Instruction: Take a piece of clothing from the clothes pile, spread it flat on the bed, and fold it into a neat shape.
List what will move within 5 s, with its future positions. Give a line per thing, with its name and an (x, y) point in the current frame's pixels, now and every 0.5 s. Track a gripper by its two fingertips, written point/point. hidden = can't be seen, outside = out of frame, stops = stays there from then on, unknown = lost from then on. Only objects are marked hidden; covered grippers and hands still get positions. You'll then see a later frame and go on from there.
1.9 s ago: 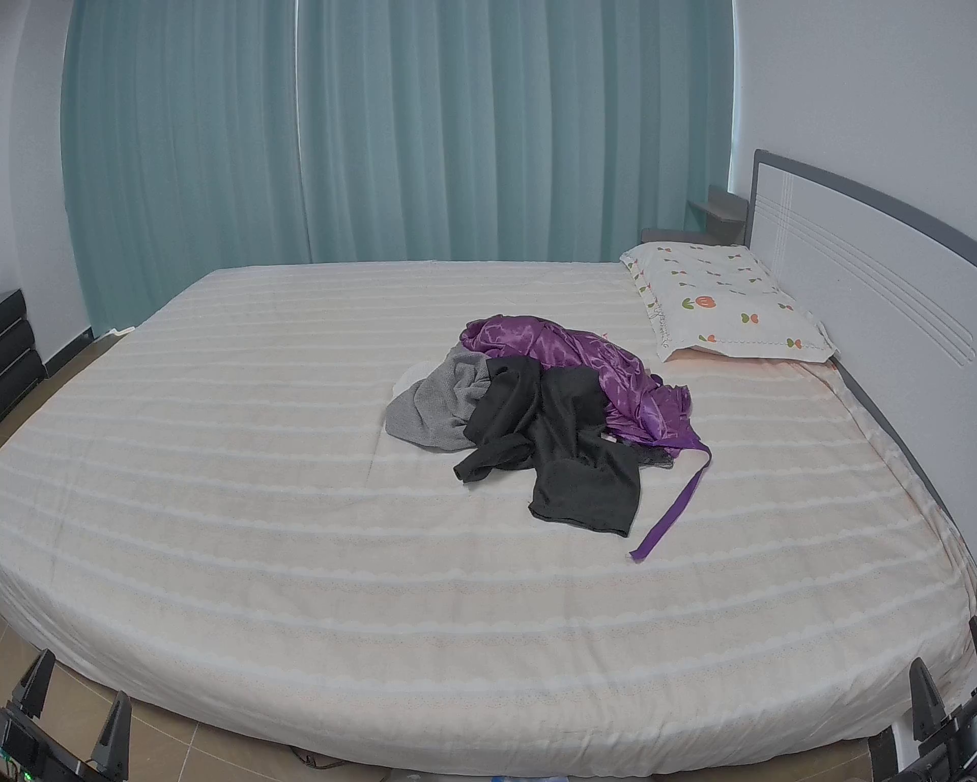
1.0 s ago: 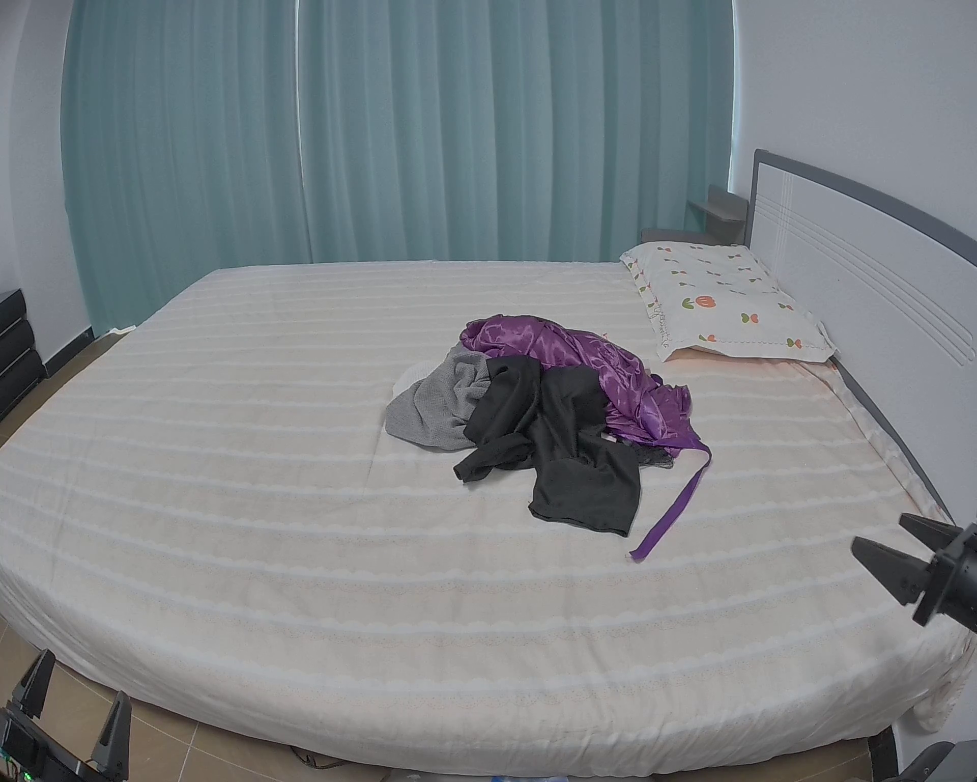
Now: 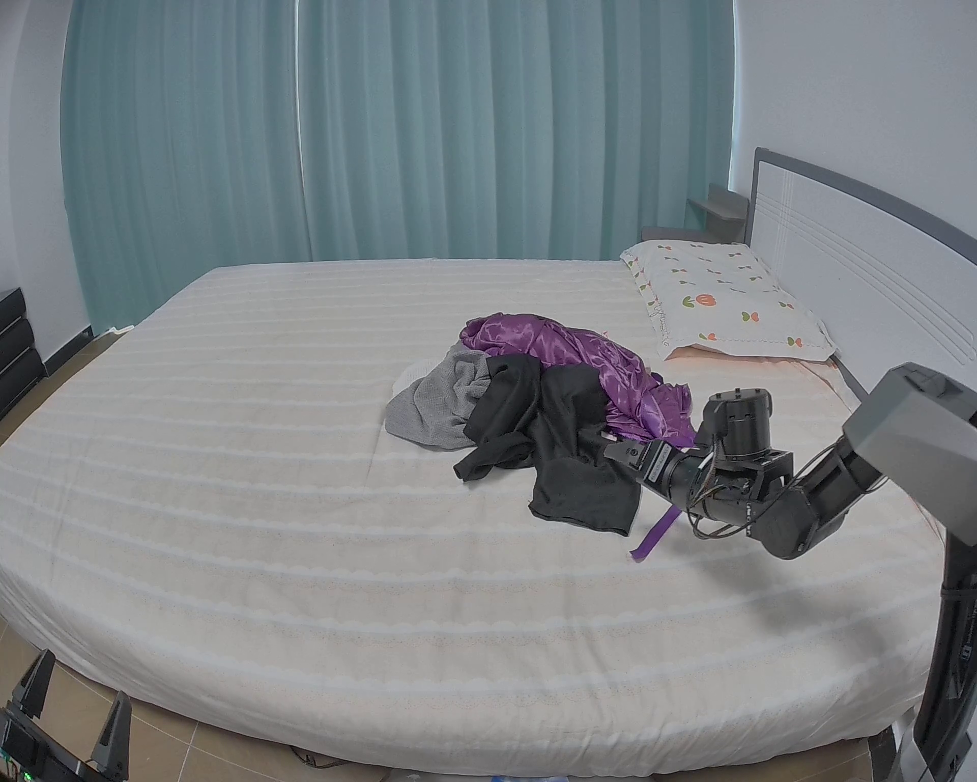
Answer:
black T-shirt: (553, 441) (553, 440) (552, 438) (551, 435) (550, 433) (553, 440) (572, 443) (588, 440) (597, 432) stops
robot's left gripper: (51, 652)/(122, 693) (51, 652)/(121, 693) (51, 652)/(122, 693) (51, 652)/(121, 693) (51, 652)/(121, 693) (51, 652)/(122, 693) (51, 652)/(122, 694) (18, 586)/(72, 631) (163, 587)/(229, 628) (306, 567)/(382, 592) (414, 534)/(488, 549)
robot's right gripper: (613, 452)/(664, 486) (587, 481)/(635, 510) (585, 498)/(608, 510) (596, 501)/(600, 504) (610, 470)/(613, 473) (621, 419)/(624, 422) (642, 335)/(645, 339) (666, 294)/(669, 299) (663, 256)/(666, 262) (660, 249)/(662, 254) (664, 240)/(666, 246)

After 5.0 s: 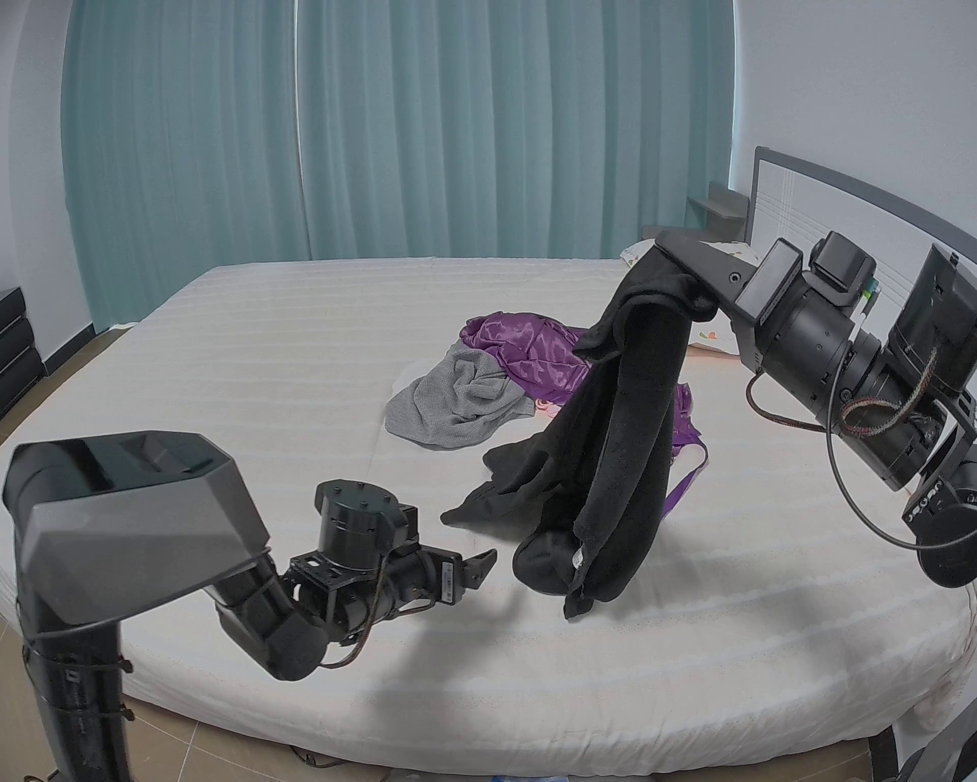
black T-shirt: (598, 437) (603, 435) (611, 448) (586, 460) (561, 472) (541, 487) (528, 507) (520, 521) (533, 514) (546, 507) (555, 506)
robot's left gripper: (414, 534)/(488, 549) (442, 506)/(510, 515) (451, 505)/(455, 505) (375, 415)/(380, 413) (292, 320)/(296, 317) (343, 463)/(347, 461) (353, 525)/(357, 522) (355, 525)/(358, 523) (352, 502)/(356, 499) (344, 489)/(347, 486) (343, 489)/(346, 486)
robot's right gripper: (664, 240)/(666, 246) (672, 233)/(675, 238) (688, 249)/(691, 254) (679, 266)/(682, 270) (700, 193)/(703, 197) (636, 401)/(639, 404) (639, 460)/(642, 463) (644, 459)/(648, 462) (650, 451)/(654, 454) (658, 434)/(661, 437) (659, 428)/(662, 431)

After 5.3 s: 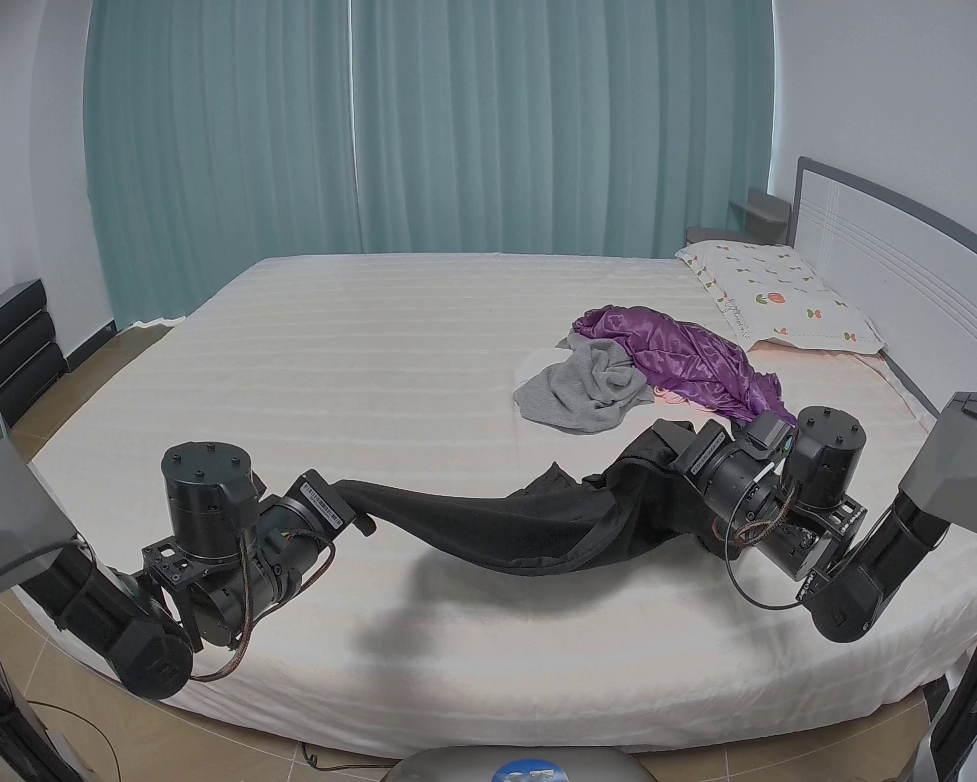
black T-shirt: (556, 510) (557, 511) (559, 512) (560, 514) (560, 515) (556, 502) (549, 453) (542, 404) (543, 425) (543, 492) (539, 539)
robot's left gripper: (343, 489)/(346, 486) (342, 489)/(345, 486) (342, 491)/(345, 487) (341, 490)/(344, 487) (343, 494)/(346, 491) (330, 489)/(334, 486) (272, 400)/(275, 397) (247, 255)/(251, 250) (314, 275)/(318, 272) (350, 336)/(354, 333) (378, 395)/(381, 393)
robot's right gripper: (659, 427)/(662, 430) (661, 425)/(664, 429) (662, 427)/(665, 430) (662, 427)/(665, 430) (666, 428)/(669, 431) (697, 429)/(699, 433) (787, 311)/(789, 316) (823, 146)/(826, 152) (756, 202)/(760, 206) (714, 281)/(718, 284) (691, 347)/(695, 350)

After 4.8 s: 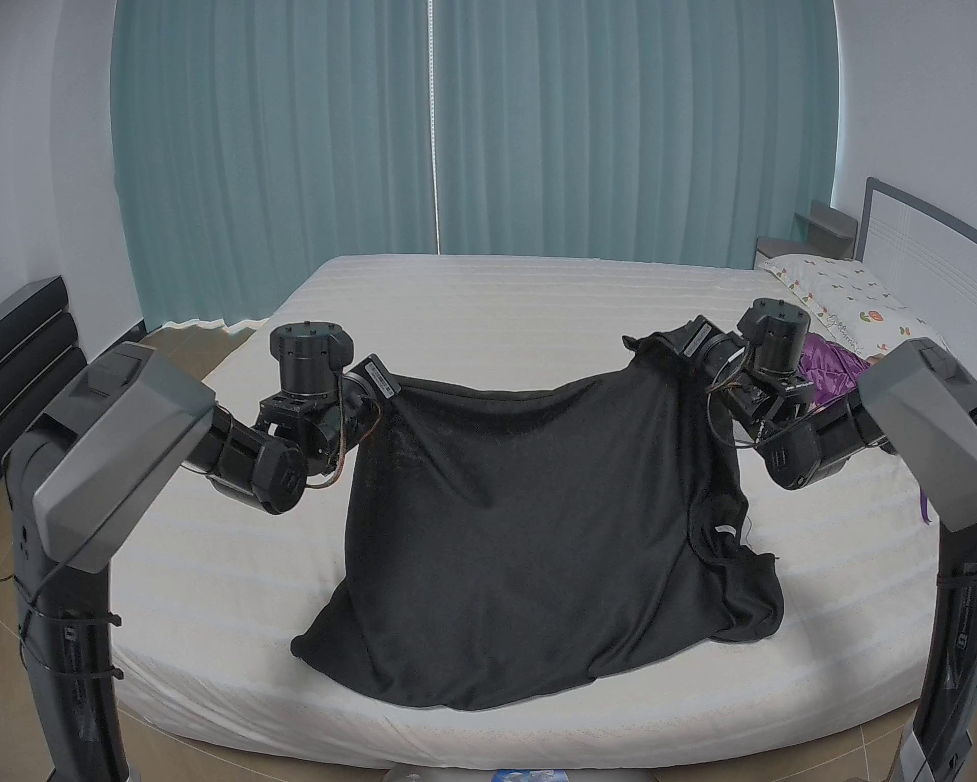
black T-shirt: (539, 530) (539, 551) (530, 548) (537, 562) (537, 562) (537, 562) (537, 562) (531, 559) (520, 553) (510, 548) (505, 539)
robot's left gripper: (368, 379)/(371, 376) (368, 424)/(409, 396) (325, 422)/(372, 385) (334, 493)/(387, 464) (324, 502)/(375, 466) (303, 468)/(344, 417) (282, 525)/(324, 470) (279, 561)/(318, 501) (293, 565)/(333, 501) stops
robot's right gripper: (694, 330)/(698, 333) (670, 373)/(699, 392) (695, 360)/(736, 395) (689, 429)/(727, 466) (695, 470)/(732, 508) (700, 481)/(737, 519) (703, 494)/(741, 530) (702, 522)/(743, 556) (707, 530)/(746, 563) (706, 534)/(746, 567) (705, 538)/(745, 570)

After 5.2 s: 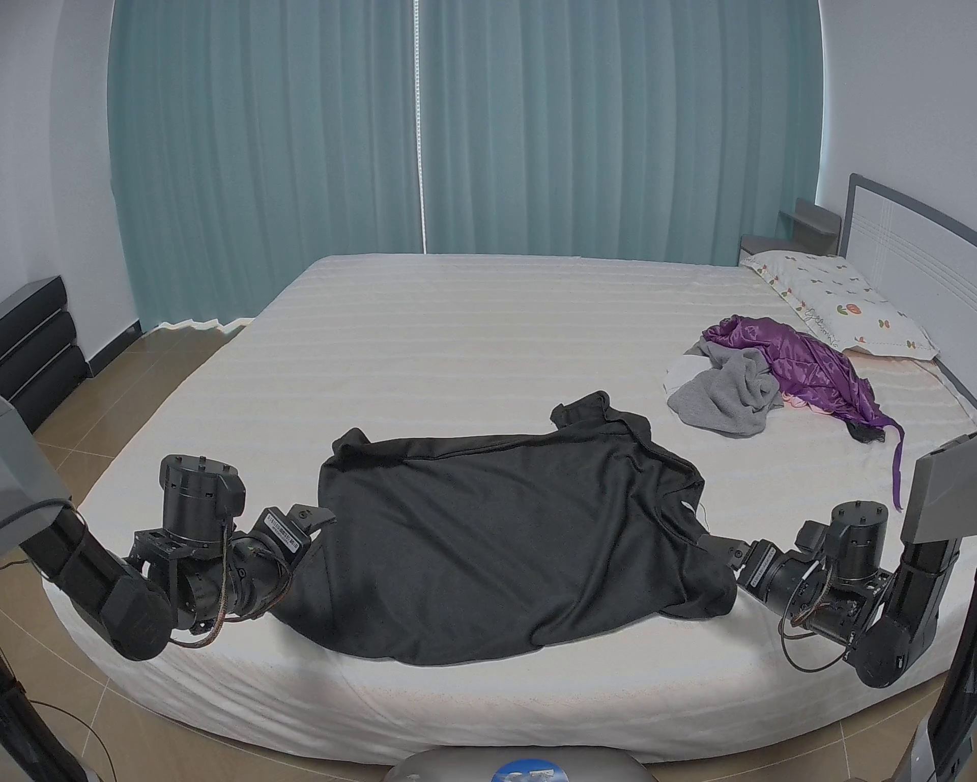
black T-shirt: (505, 535) (505, 528) (505, 528) (502, 529) (498, 530) (496, 529) (491, 528) (484, 522) (474, 509) stops
robot's left gripper: (285, 575)/(327, 515) (266, 601)/(310, 550) (262, 590)/(296, 547) (258, 603)/(261, 600) (236, 609)/(239, 607) (235, 603)/(238, 601) (236, 602)/(238, 599) (236, 599)/(238, 597) stops
robot's right gripper: (703, 541)/(744, 573) (701, 546)/(742, 578) (699, 551)/(739, 582) (701, 550)/(741, 581) (692, 554)/(734, 584) (699, 563)/(712, 573) (698, 535)/(701, 537) (686, 488)/(689, 491) (671, 426)/(674, 428) (630, 417)/(669, 448) (658, 465)/(699, 497)

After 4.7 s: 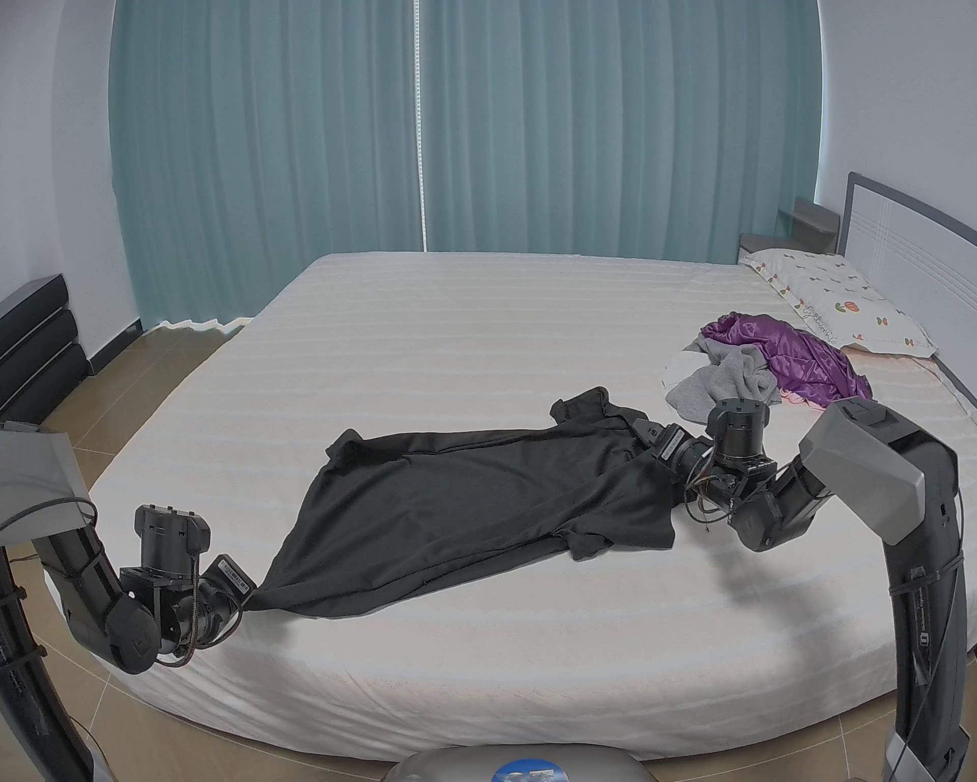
black T-shirt: (469, 503) (472, 503) (474, 503) (480, 508) (505, 529) (516, 538) (517, 542) stops
robot's left gripper: (238, 591)/(240, 589) (239, 593)/(241, 590) (239, 594)/(242, 591) (240, 596)/(243, 594) (249, 609)/(252, 606) (251, 614)/(254, 611) (252, 614)/(254, 612) (251, 615)/(254, 613) (255, 632)/(258, 630) (248, 640)/(276, 623) (229, 626)/(282, 587)
robot's right gripper: (640, 426)/(681, 458) (659, 490)/(700, 521) (634, 512)/(666, 533) (681, 535)/(683, 536) (736, 585)/(738, 587) (763, 617)/(766, 619) (730, 610)/(777, 632) (725, 591)/(759, 609) (773, 600)/(776, 602) (753, 587)/(782, 605) (737, 554)/(773, 594)

